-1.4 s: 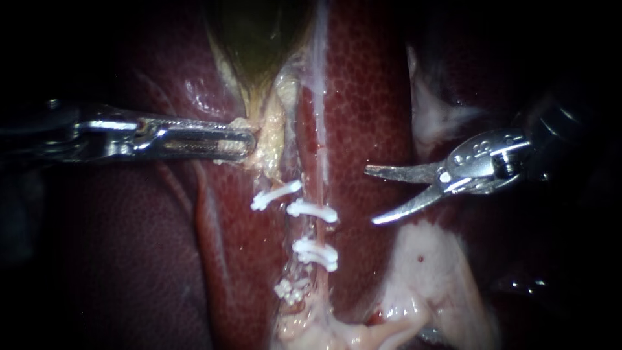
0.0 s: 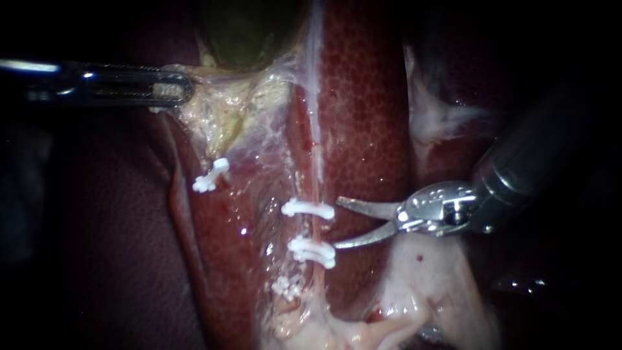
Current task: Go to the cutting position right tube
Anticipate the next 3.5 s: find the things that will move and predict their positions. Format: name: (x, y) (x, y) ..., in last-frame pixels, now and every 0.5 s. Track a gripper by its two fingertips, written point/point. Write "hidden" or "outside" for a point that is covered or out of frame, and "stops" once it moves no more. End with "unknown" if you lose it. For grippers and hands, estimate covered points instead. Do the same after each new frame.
thin pink tube with white clips: (315, 216) (315, 216) (312, 215) (313, 215) (313, 215) (314, 216) (313, 223) (309, 227)
right gripper: (337, 200)/(333, 246) (327, 220)/(329, 262) (313, 226)/(317, 262) (307, 225)/(310, 260) (300, 225)/(303, 258) (295, 230)/(298, 262) (286, 244)/(293, 274) (283, 248)/(290, 278)

